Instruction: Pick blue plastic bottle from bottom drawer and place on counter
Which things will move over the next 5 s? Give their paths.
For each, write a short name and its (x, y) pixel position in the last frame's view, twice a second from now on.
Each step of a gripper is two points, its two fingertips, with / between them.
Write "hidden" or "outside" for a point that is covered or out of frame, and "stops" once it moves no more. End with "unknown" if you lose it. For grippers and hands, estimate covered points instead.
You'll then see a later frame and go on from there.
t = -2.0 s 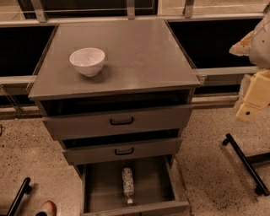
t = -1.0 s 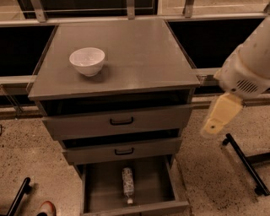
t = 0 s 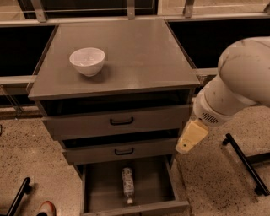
robot gripper: (179, 151)/(194, 100) (151, 169)/(166, 121) (130, 195)/(151, 149) (130, 201)/(151, 155) (132, 205)/(156, 159) (135, 205)/(156, 165) (131, 201)/(152, 161) (129, 199)/(147, 159) (122, 192)/(132, 153) (118, 197)/(124, 158) (117, 199)/(122, 160)

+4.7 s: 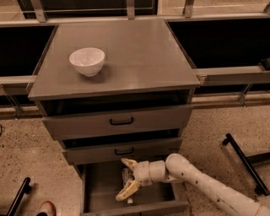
plastic bottle with white cap: (128, 184) (128, 184) (128, 184) (128, 184) (128, 184) (128, 184) (128, 184) (128, 184) (128, 184) (125, 183) (121, 178)
robot gripper: (117, 199)/(121, 159) (117, 199)/(122, 160) (116, 201)/(122, 162) (117, 202)/(121, 165) (119, 202)/(121, 165) (119, 202)/(127, 166) (120, 202)/(133, 170) (118, 199)/(133, 169) (118, 197)/(135, 171) (118, 190)/(130, 176) (118, 186)/(126, 174)

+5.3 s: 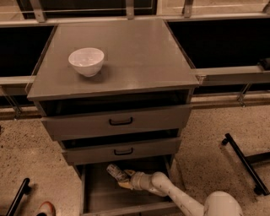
plastic bottle with white cap: (119, 175) (117, 171) (113, 173) (115, 177) (121, 184) (123, 184) (124, 176) (125, 173) (126, 167) (126, 155) (124, 128)
robot gripper: (119, 184)/(124, 171) (117, 179)/(120, 164) (115, 181)/(116, 166) (118, 186)/(118, 170) (124, 194)/(124, 176) (127, 194)/(125, 175) (129, 188)/(127, 167) (131, 184)/(127, 163) (132, 178)/(127, 157) (133, 166)/(126, 143) (134, 137)/(123, 115)

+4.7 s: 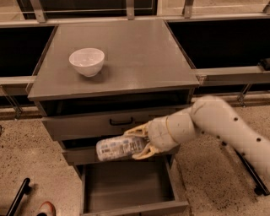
plastic bottle with white cap: (125, 146) (124, 119) (133, 83) (143, 55) (144, 54) (146, 52) (149, 50) (153, 51) (152, 58) (151, 61) (154, 61)
robot gripper: (133, 157)/(124, 134) (134, 127)/(122, 106) (141, 93)/(133, 70) (148, 67)/(146, 43) (148, 65)/(148, 42) (149, 63)/(150, 41) (149, 60)/(154, 40) (149, 59)/(159, 43) (148, 63)/(158, 49) (146, 66)/(160, 51) (142, 73)/(170, 48)

